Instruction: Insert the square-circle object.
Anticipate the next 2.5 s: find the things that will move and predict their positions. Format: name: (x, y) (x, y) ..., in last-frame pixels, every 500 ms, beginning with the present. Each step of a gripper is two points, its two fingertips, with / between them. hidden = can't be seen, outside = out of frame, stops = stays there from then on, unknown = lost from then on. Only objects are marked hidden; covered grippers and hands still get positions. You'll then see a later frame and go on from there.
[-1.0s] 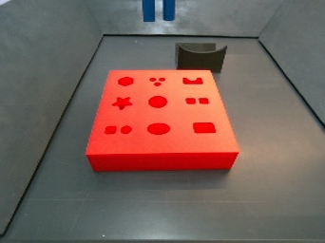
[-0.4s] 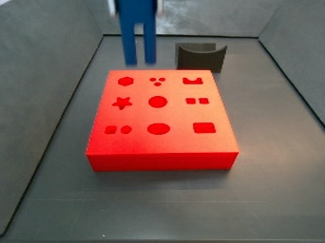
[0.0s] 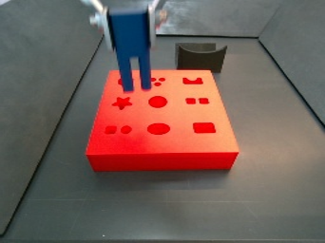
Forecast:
blue square-circle peg: (132, 49) (125, 79) (111, 99) (109, 108) (110, 116) (111, 121)
robot gripper: (111, 49)/(152, 47) (106, 81)/(143, 80) (93, 101)/(128, 101) (92, 110)/(125, 111) (95, 118)/(126, 119) (96, 122)/(126, 123)

